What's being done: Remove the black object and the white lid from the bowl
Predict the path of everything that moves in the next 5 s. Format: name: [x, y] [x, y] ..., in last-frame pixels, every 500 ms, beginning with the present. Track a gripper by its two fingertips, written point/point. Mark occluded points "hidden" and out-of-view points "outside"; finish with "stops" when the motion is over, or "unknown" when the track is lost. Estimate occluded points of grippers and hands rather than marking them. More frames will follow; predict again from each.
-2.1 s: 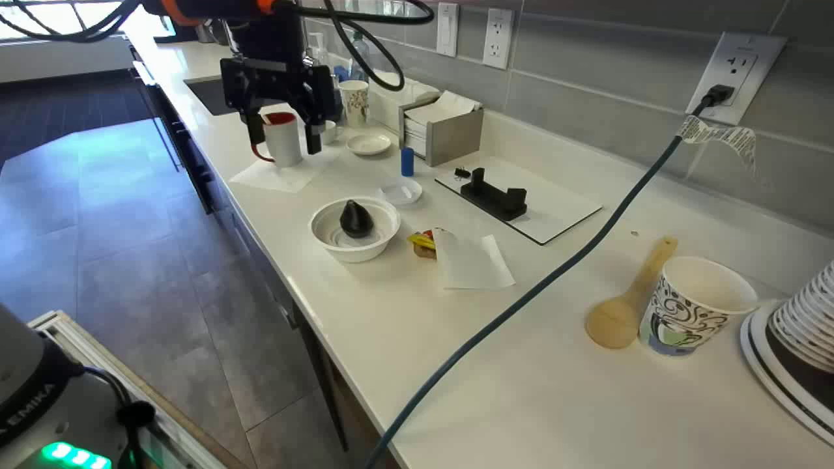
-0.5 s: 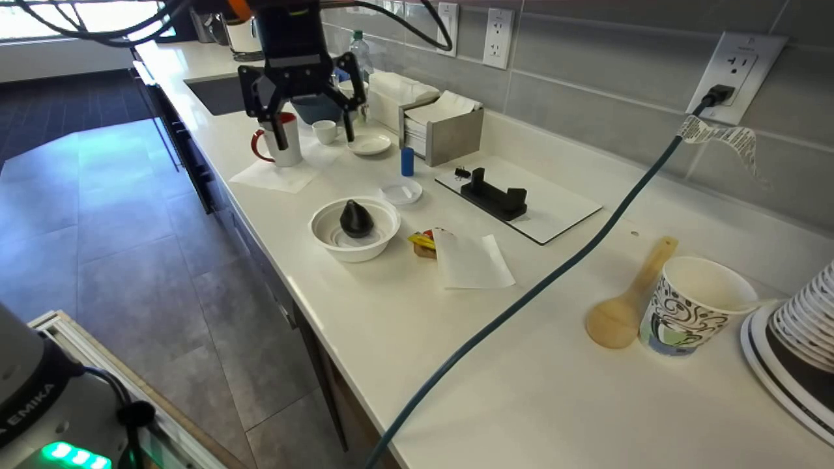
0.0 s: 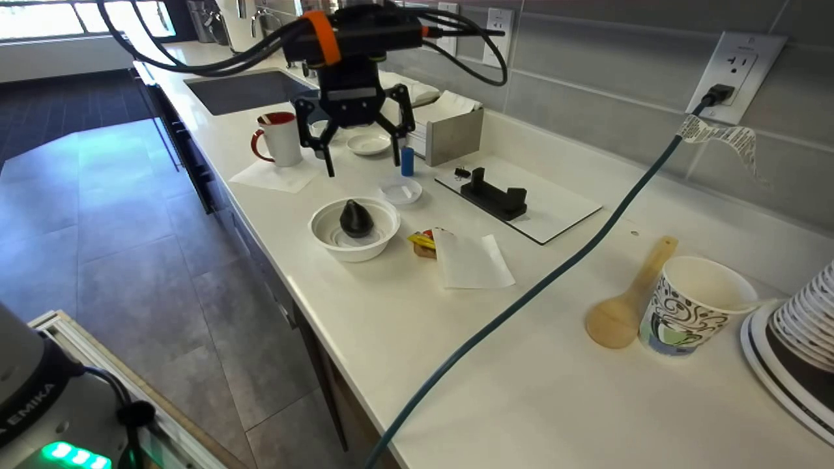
black pear-shaped object: [356, 219] [356, 219] [356, 219] [356, 219] [356, 218] [357, 214] [359, 209] [371, 197] [407, 169] [442, 141] [452, 170]
gripper: [396, 164]/[337, 174] [390, 176]/[332, 186] [382, 200]/[329, 209] [384, 211]/[335, 220] [379, 222]/[331, 231] [377, 224]/[344, 232] [367, 224]/[353, 227] [371, 199]/[356, 203] [413, 146]/[399, 151] [452, 146]/[438, 150] [472, 170]/[446, 177]

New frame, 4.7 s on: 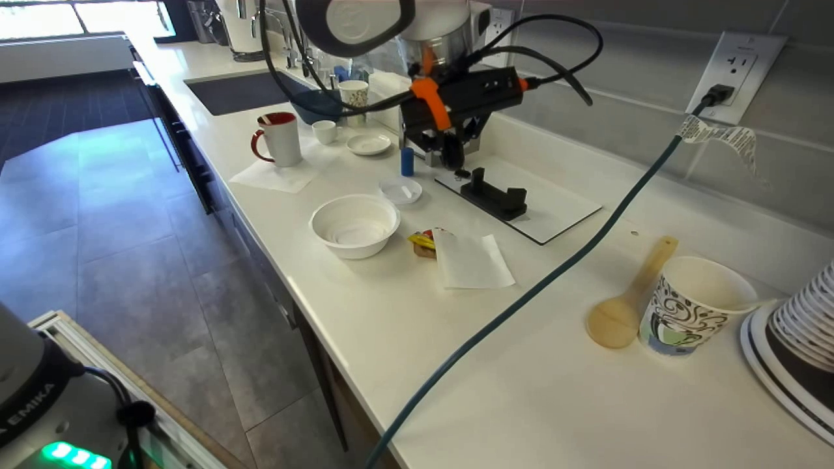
black pear-shaped object: [452, 151] [452, 187] [452, 203] stops
translucent white plastic lid: [353, 233] [353, 233] [353, 233] [353, 233] [353, 233] [353, 233] [353, 233] [355, 232] [356, 230] [354, 208] [356, 161]
gripper: [460, 158]/[447, 161] [481, 175]/[443, 187] [438, 177]/[389, 192] [400, 187]/[353, 201] [390, 198]/[345, 212] [386, 211]/[365, 220] [385, 220]/[373, 226] [383, 226]/[376, 230] [378, 226]/[378, 226] [376, 200]/[375, 200] [378, 153]/[377, 153]

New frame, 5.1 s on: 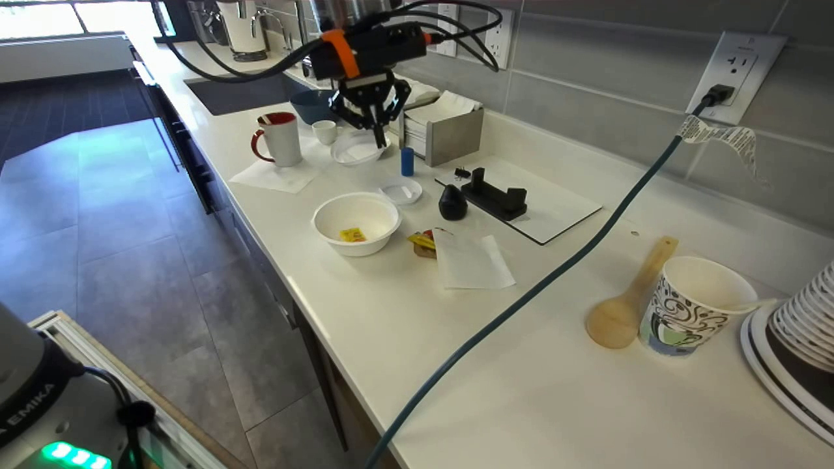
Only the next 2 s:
translucent white plastic lid: [357, 147] [384, 151] [397, 171] [398, 183] [396, 185]
gripper: [383, 144]/[382, 145] [410, 145]/[409, 145] [421, 174]/[420, 174] [420, 184]/[410, 182] [424, 169]/[391, 166]

